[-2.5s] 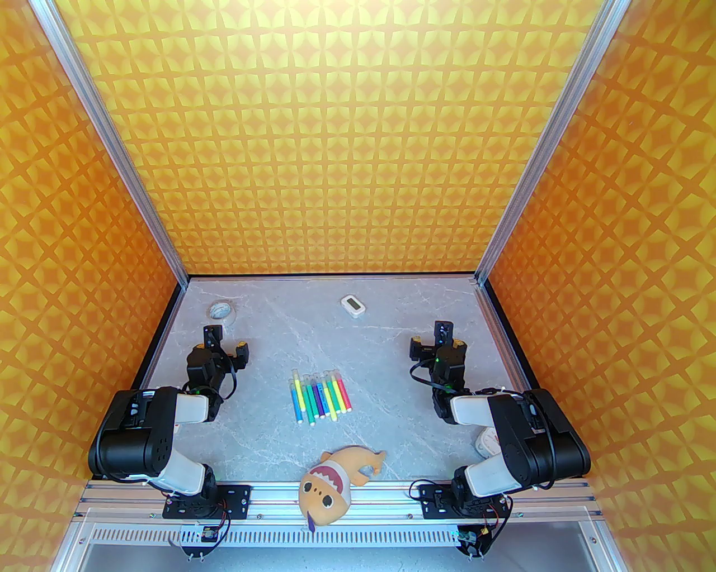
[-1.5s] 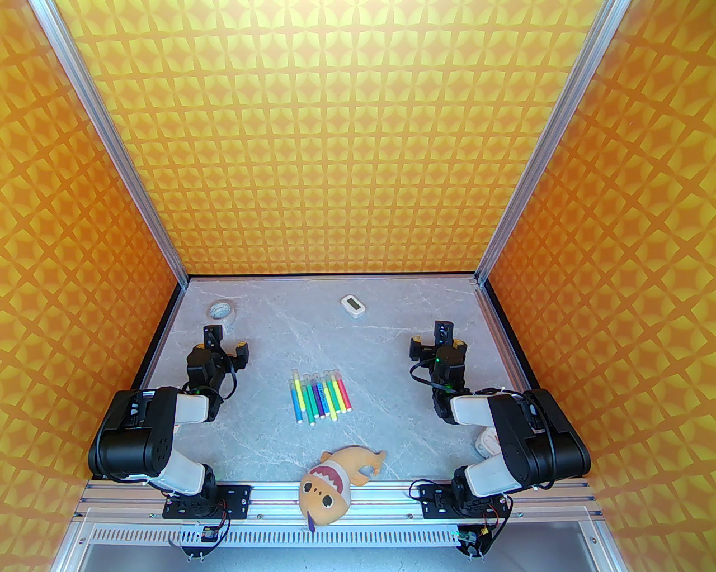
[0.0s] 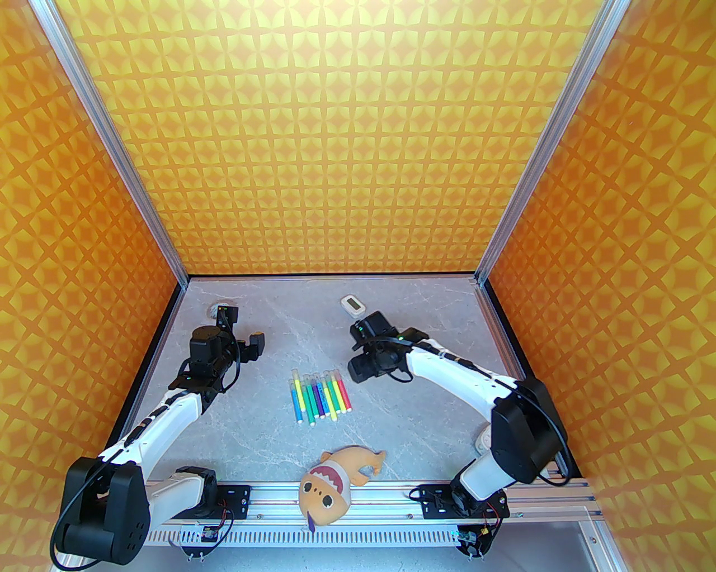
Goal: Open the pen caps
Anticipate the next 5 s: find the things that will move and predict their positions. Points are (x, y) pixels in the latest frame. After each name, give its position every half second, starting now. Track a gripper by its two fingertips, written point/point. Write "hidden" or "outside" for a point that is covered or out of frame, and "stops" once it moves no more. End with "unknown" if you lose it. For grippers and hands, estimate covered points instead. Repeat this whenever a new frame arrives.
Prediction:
pink highlighter pen: (343, 392) (343, 392) (344, 392) (344, 392) (347, 391) (350, 390) (350, 390) (350, 390) (347, 384) (341, 373) (335, 363)
clear cap of pink pen: (337, 374) (337, 374) hidden hidden hidden hidden hidden hidden hidden hidden (324, 345)
left gripper: (222, 333)/(261, 333) (222, 335)/(261, 335) (223, 337)/(262, 337) (223, 336)/(262, 336) (223, 336)/(262, 336) (223, 336)/(262, 336) (223, 336)/(262, 336) (224, 336)/(263, 336) (240, 336)/(272, 337) (268, 334)/(288, 338) (295, 333)/(304, 339)
right gripper: (350, 373)/(362, 368) (341, 387)/(351, 383) (338, 390)/(347, 387) (340, 392)/(349, 389) (341, 392)/(350, 389) (345, 391)/(352, 388) (346, 391)/(352, 388) (347, 391)/(352, 389) (343, 386)/(349, 383) (338, 377)/(343, 374) (332, 368)/(338, 365)

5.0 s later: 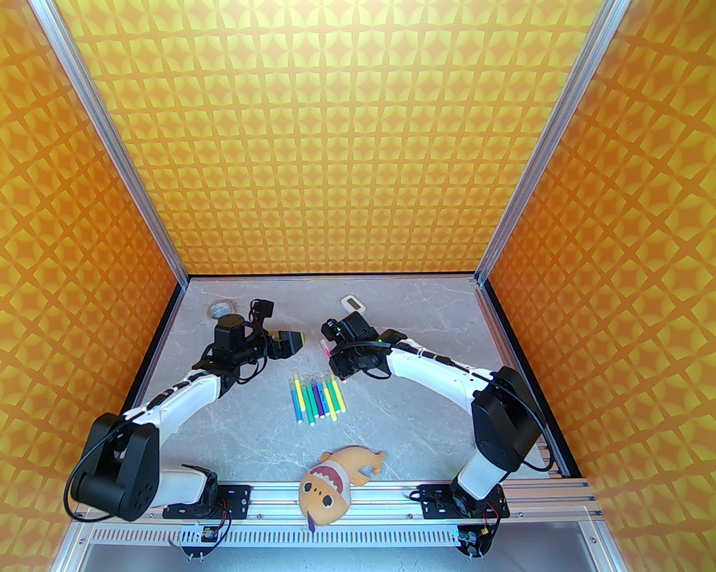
pink highlighter pen: (335, 363) (327, 355) (324, 355) (324, 355) (324, 352) (324, 350) (324, 354) (327, 363) (331, 372) (356, 352) (371, 341)
clear cap of pink pen: (324, 345) (318, 336) (318, 336) (317, 335) (316, 333) (317, 331) (314, 329) (307, 322) (300, 315) hidden hidden
left gripper: (295, 333)/(304, 339) (308, 333)/(315, 336) (314, 335)/(320, 336) (316, 333)/(319, 334) (317, 331)/(319, 332) (318, 329)/(320, 330) (315, 328)/(317, 329) (308, 320)/(310, 322) (301, 313)/(303, 315) (283, 322)/(286, 323) (264, 345)/(267, 346)
right gripper: (332, 368)/(338, 365) (327, 362)/(332, 360) (324, 362)/(330, 360) (324, 361)/(329, 359) (322, 361)/(328, 359) (318, 360)/(325, 358) (317, 361)/(324, 359) (322, 370)/(329, 367) (327, 379)/(333, 375) (351, 360)/(357, 357) (368, 346)/(374, 345)

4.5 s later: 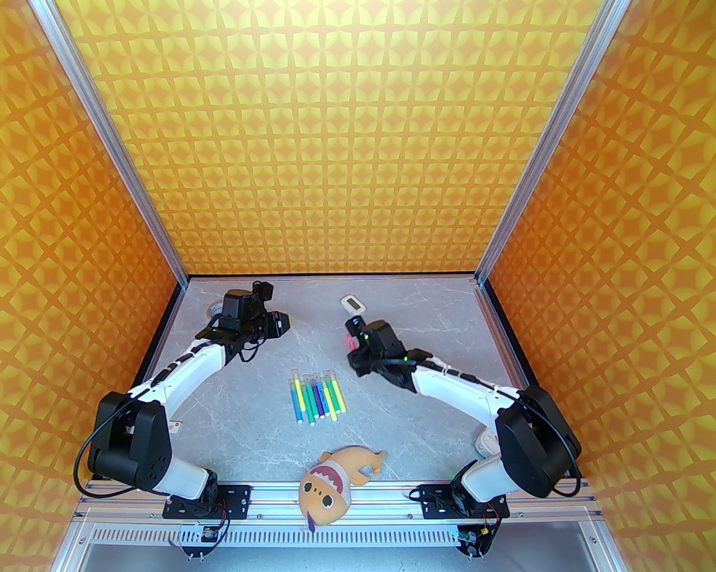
pink highlighter pen: (356, 352) (371, 341) (381, 342) (384, 345) (387, 349) stops
left gripper: (283, 322)/(286, 323) (264, 345)/(267, 346) (256, 352)/(261, 352) (251, 355)/(255, 355) (245, 357)/(249, 357) (245, 358)/(249, 358) (244, 359)/(251, 359) (241, 359)/(252, 359) (242, 353)/(255, 353) (250, 342)/(264, 344) (255, 341)/(270, 343)
right gripper: (351, 360)/(357, 357) (368, 346)/(374, 345) (379, 347)/(385, 346) (382, 350)/(388, 349) (385, 353)/(390, 352) (386, 354)/(391, 353) (385, 354)/(392, 353) (384, 354)/(393, 352) (379, 349)/(390, 348) (361, 352)/(372, 350) (343, 371)/(353, 368)

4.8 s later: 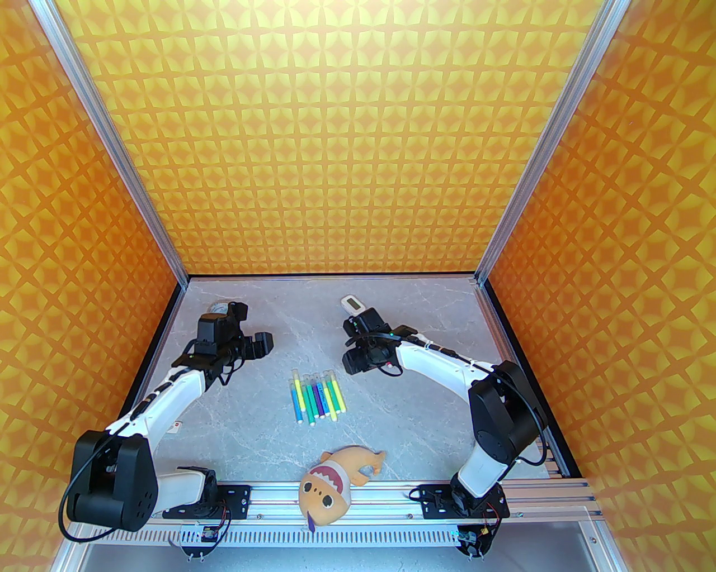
yellow highlighter pen: (338, 394) (338, 394) (338, 394) (338, 394) (340, 394) (342, 393) (342, 391) (340, 387) (333, 376) (326, 366) (320, 359)
clear cap of yellow pen: (332, 375) hidden hidden hidden hidden hidden hidden hidden hidden hidden (313, 340)
left gripper: (255, 341)/(270, 343) (256, 342)/(270, 344) (256, 344)/(270, 346) (255, 347)/(269, 350) (254, 347)/(268, 350) (254, 348)/(269, 350) (256, 349)/(270, 351) (261, 348)/(275, 351) (277, 346)/(288, 349) (293, 344)/(302, 347) (307, 342)/(313, 345)
right gripper: (346, 366)/(356, 363) (338, 378)/(348, 375) (332, 389)/(342, 386) (333, 394)/(343, 390) (335, 395)/(344, 392) (338, 394)/(345, 391) (339, 392)/(345, 390) (338, 388)/(343, 386) (331, 379)/(337, 377) (325, 370)/(330, 368) (319, 363)/(325, 361)

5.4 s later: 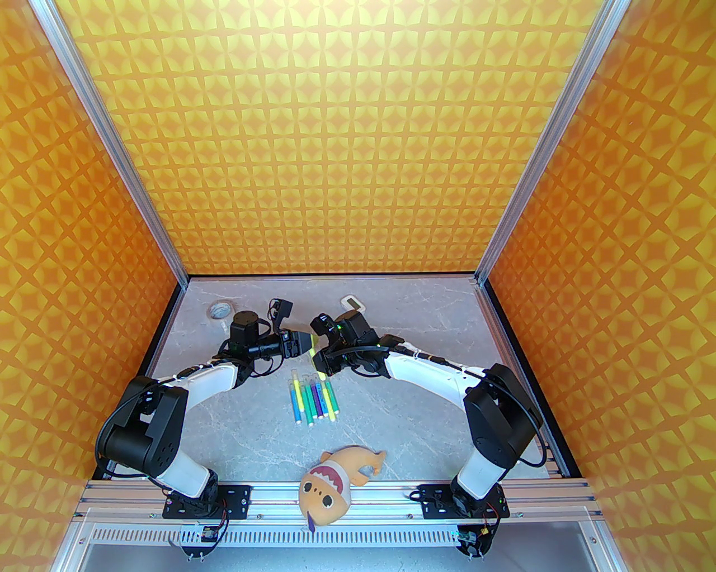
yellow highlighter pen: (318, 359) (317, 357) (317, 356) (316, 355) (318, 355) (321, 356) (323, 357) (326, 369) (336, 382) (360, 364) (388, 347)
clear cap of yellow pen: (312, 340) (311, 339) (312, 339) (311, 336) (312, 336) (313, 337) (312, 339) (303, 329) (289, 311) hidden hidden
left gripper: (312, 339)/(317, 341) (313, 338)/(316, 340) (314, 337)/(317, 339) (314, 335)/(317, 336) (316, 334)/(318, 335) (317, 334)/(319, 336) (316, 336)/(319, 337) (305, 326)/(308, 328) (290, 309)/(293, 311) (271, 322)/(273, 323) (246, 342)/(250, 343)
right gripper: (317, 364)/(322, 362) (315, 363)/(321, 361) (313, 364)/(319, 362) (311, 360)/(317, 358) (312, 359)/(318, 357) (315, 360)/(321, 358) (316, 362)/(322, 360) (321, 373)/(328, 371) (333, 387)/(338, 384) (356, 370)/(362, 368) (385, 353)/(391, 352)

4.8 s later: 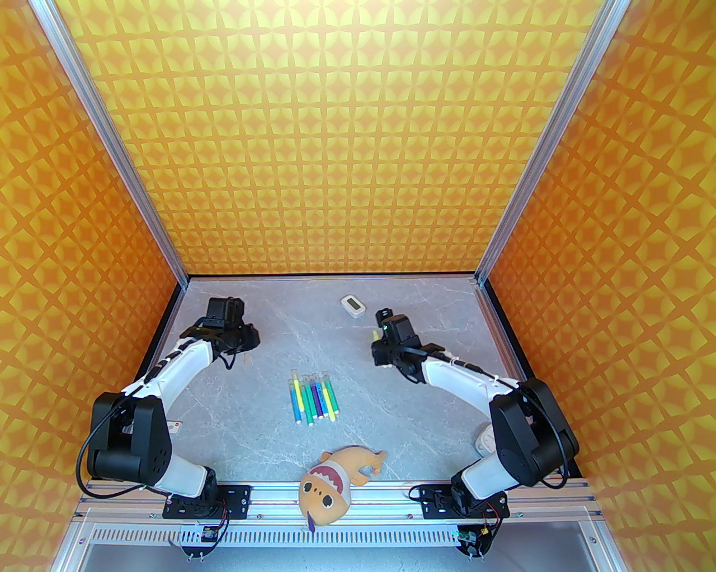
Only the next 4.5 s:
yellow highlighter pen: (380, 349) (401, 344) (399, 346) (399, 348) (399, 350) (399, 350) (399, 352) (399, 353) hidden (399, 353)
left gripper: (253, 335)/(256, 336) (236, 353)/(241, 353) (236, 357)/(241, 357) (236, 358)/(241, 358) (237, 359)/(242, 359) (234, 357)/(244, 357) (234, 349)/(244, 350) (241, 344)/(251, 345) (248, 341)/(258, 343) (250, 342)/(260, 344)
right gripper: (377, 355)/(383, 354) (397, 350)/(403, 349) (397, 352)/(403, 351) (396, 353)/(402, 352) (397, 354)/(403, 353) (396, 354)/(403, 353) (393, 354)/(402, 353) (382, 352)/(392, 350) (349, 378)/(359, 375) (333, 390)/(343, 386)

